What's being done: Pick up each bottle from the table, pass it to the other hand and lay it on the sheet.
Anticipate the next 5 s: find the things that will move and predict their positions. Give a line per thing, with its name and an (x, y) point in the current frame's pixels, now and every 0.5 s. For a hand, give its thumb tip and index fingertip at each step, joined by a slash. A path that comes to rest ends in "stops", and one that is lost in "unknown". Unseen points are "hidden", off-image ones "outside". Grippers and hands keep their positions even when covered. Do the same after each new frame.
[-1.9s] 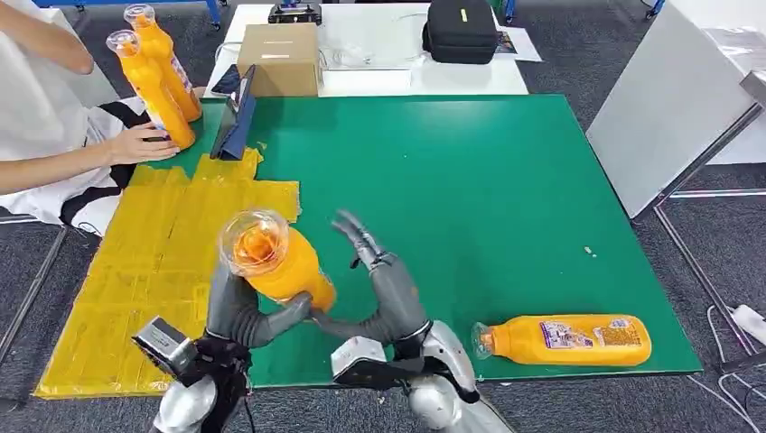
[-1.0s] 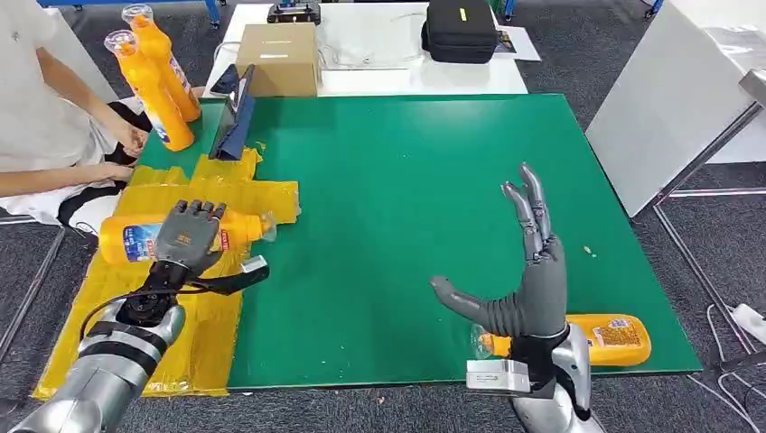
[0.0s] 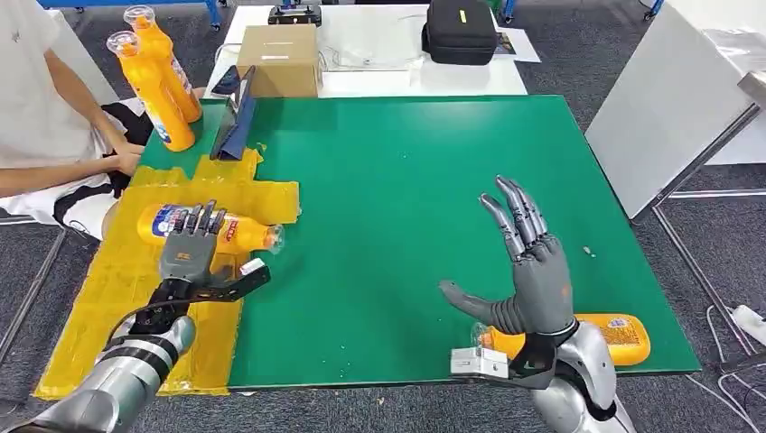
orange detergent bottle: (207, 228) (207, 229) (207, 230) (207, 230) (207, 230) (207, 230) (114, 151) (119, 134) (122, 123) stops
orange detergent bottle: (566, 340) (566, 340) (566, 340) (566, 340) (565, 339) (563, 337) (560, 336) (523, 305) (496, 267) (438, 236) (351, 245)
left robot hand: (227, 266)/(224, 209) (291, 306)/(273, 233) (336, 337)/(310, 250) (347, 344)/(321, 251) (345, 337)/(317, 246) (342, 331)/(314, 240) (342, 331)/(314, 240) (345, 332)/(316, 242) (347, 326)/(317, 238) (355, 306)/(326, 219) (364, 289)/(334, 192)
right robot hand: (442, 286)/(481, 196) (513, 337)/(521, 254) (568, 366)/(557, 286) (582, 359)/(574, 283) (579, 360)/(572, 288) (582, 368)/(571, 305) (592, 370)/(588, 310) (554, 343)/(557, 284) (508, 310)/(530, 258) (426, 288)/(466, 242) (352, 305)/(380, 244)
human hand on the left: (129, 154)/(140, 159) (129, 154)/(140, 158) (129, 153)/(141, 156) (128, 149)/(141, 153) (144, 161)/(156, 175) (188, 205)/(195, 239) (129, 169)/(159, 175) (119, 154)/(141, 166) (113, 143)/(128, 156) stops

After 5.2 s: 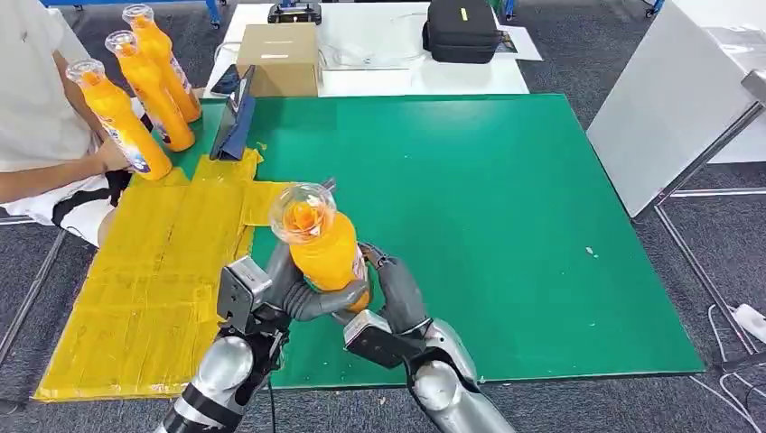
orange detergent bottle: (326, 251) (323, 252) (320, 252) (309, 248) (264, 226) (223, 191) (211, 215) (210, 251) (209, 255) (213, 252) (219, 251)
left robot hand: (365, 285)/(334, 182) (363, 288)/(332, 182) (359, 288)/(342, 204) (347, 281)/(337, 219) (307, 245)/(271, 199) (265, 207)/(206, 164) (241, 232)/(221, 184) (235, 263)/(232, 219) (233, 266)/(233, 217) (234, 266)/(234, 205) (243, 253)/(237, 191)
right robot hand: (334, 312)/(357, 245) (332, 315)/(352, 245) (328, 315)/(350, 246) (327, 315)/(351, 244) (335, 309)/(364, 229) (373, 287)/(419, 205) (400, 276)/(452, 183) (405, 271)/(457, 176) (395, 271)/(443, 178) (395, 279)/(438, 191) (413, 302)/(459, 216)

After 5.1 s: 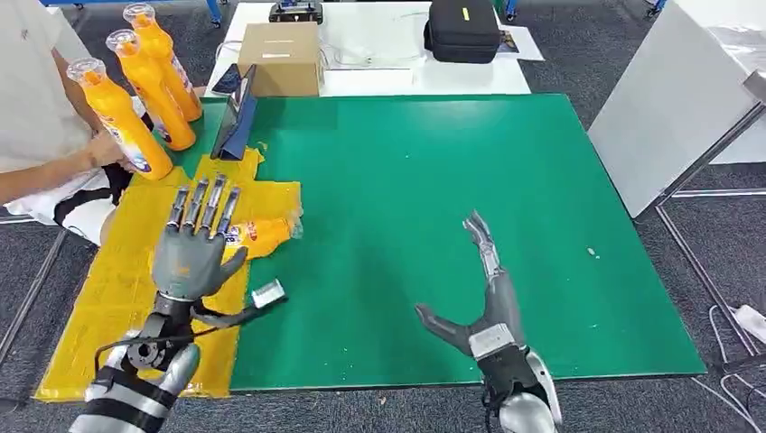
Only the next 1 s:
orange detergent bottle: (220, 251) (220, 255) (201, 246)
left robot hand: (245, 250)/(237, 188) (314, 350)/(287, 257) (309, 353)/(283, 264)
right robot hand: (418, 307)/(464, 221) (455, 342)/(511, 261) (461, 347)/(519, 269)
human hand on the left: (115, 136)/(128, 148) (157, 191)/(176, 214) (180, 225)/(182, 260)

